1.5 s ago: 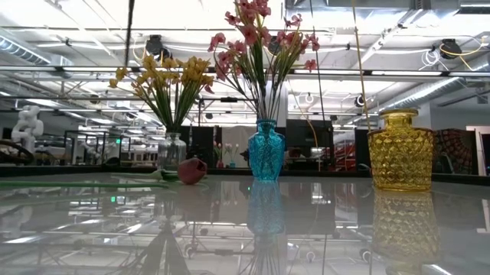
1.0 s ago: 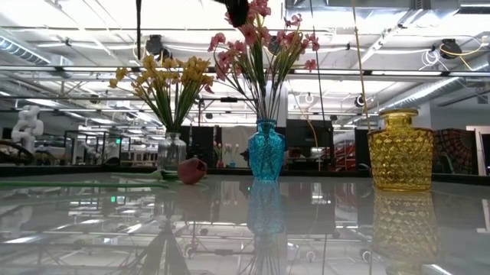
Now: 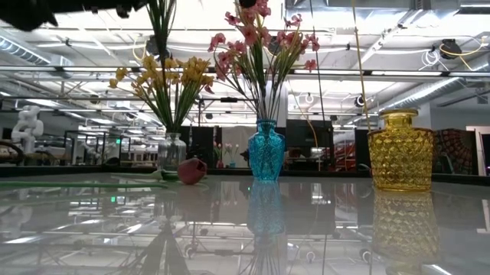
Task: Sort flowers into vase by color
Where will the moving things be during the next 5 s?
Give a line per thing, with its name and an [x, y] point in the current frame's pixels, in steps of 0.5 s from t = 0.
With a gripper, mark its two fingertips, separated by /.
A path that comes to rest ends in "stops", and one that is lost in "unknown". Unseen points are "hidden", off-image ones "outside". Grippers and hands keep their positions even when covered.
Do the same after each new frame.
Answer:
yellow flower bunch: [162, 23] [165, 36] [168, 50] [172, 70] [168, 81] stops
robot's left gripper: outside [170, 16]/[171, 15] [177, 33]/[178, 32] [181, 56]/[182, 56] [179, 68]/[184, 66] [168, 59]/[176, 59] [154, 56]/[161, 55] [145, 64]/[151, 62] [134, 85]/[134, 78] [133, 109]/[119, 103] [167, 136]/[155, 147]

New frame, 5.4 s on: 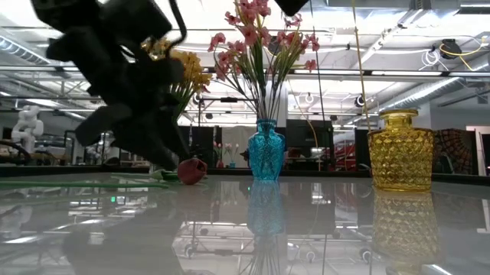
red tulip: [173, 174] [172, 174] [169, 175] hidden hidden hidden hidden [219, 11] [223, 13] hidden [385, 19]
robot's left gripper: [186, 157]/[174, 168] [181, 168]/[168, 177] [180, 180]/[173, 185] [187, 159]/[186, 159] [209, 38]/[209, 38] outside outside outside outside outside [172, 1]/outside

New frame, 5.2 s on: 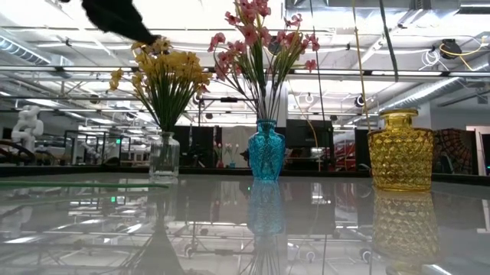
red tulip: [385, 19] [382, 34] [384, 50] [373, 69] [370, 73] stops
red tulip: [65, 184] [65, 184] [65, 184] [65, 184] [65, 184] [65, 185] [67, 186] [69, 182] [66, 110] [62, 38] [59, 10]
robot's left gripper: [153, 41]/[139, 22] [137, 87]/[125, 74] [132, 103]/[119, 90] [118, 151]/[94, 148] [89, 163]/[63, 152] [0, 181]/outside outside outside [102, 63]/[102, 63] outside outside
robot's right gripper: outside outside [360, 12]/[360, 14] [359, 23]/[363, 35] [386, 9]/[383, 26] [388, 6]/[385, 23] outside/[383, 18] outside outside outside outside

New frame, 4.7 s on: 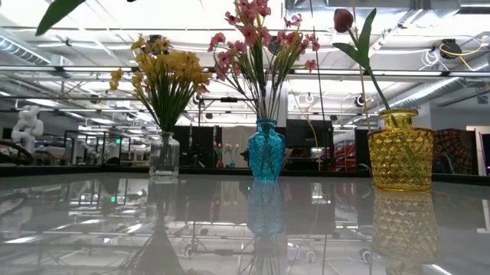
red tulip: [61, 9] [58, 11] [58, 11] [63, 11] [63, 11] [67, 16] [88, 38] hidden hidden hidden hidden

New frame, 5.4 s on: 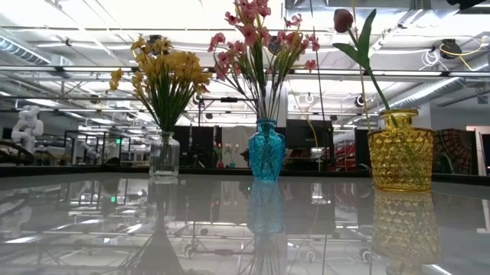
red tulip: hidden hidden hidden [276, 11] hidden hidden [407, 17] [403, 34] [398, 50] [396, 67] [404, 68]
robot's right gripper: outside outside outside outside outside outside outside outside [382, 14]/[382, 15] [379, 23]/[379, 31] [412, 1]/[404, 19]

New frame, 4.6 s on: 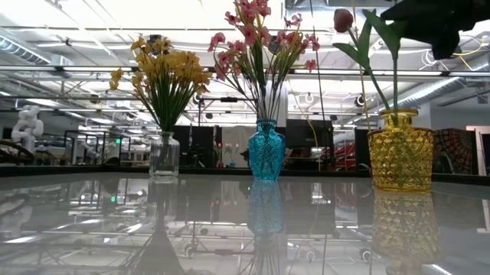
red tulip: [370, 73] [370, 73] [370, 73] [370, 73] [370, 73] [370, 73] [369, 71] [355, 67] [350, 66] stops
red tulip: [396, 70] [405, 68] [408, 67] [407, 67] [408, 67] [408, 67] [393, 73] [368, 76] [358, 78] stops
yellow glass vase: [400, 154] [400, 154] [400, 154] [400, 154] [400, 154] [400, 154] [399, 154] [389, 154] [385, 154] stops
robot's right gripper: [381, 19]/[381, 30] [421, 26]/[412, 41] [447, 87]/[436, 93] [414, 99]/[410, 100] [411, 123]/[415, 123] [402, 149]/[410, 149] [393, 157]/[407, 160] [397, 172]/[413, 174] [392, 173]/[407, 175] [390, 181]/[404, 182] [396, 182]/[396, 182]

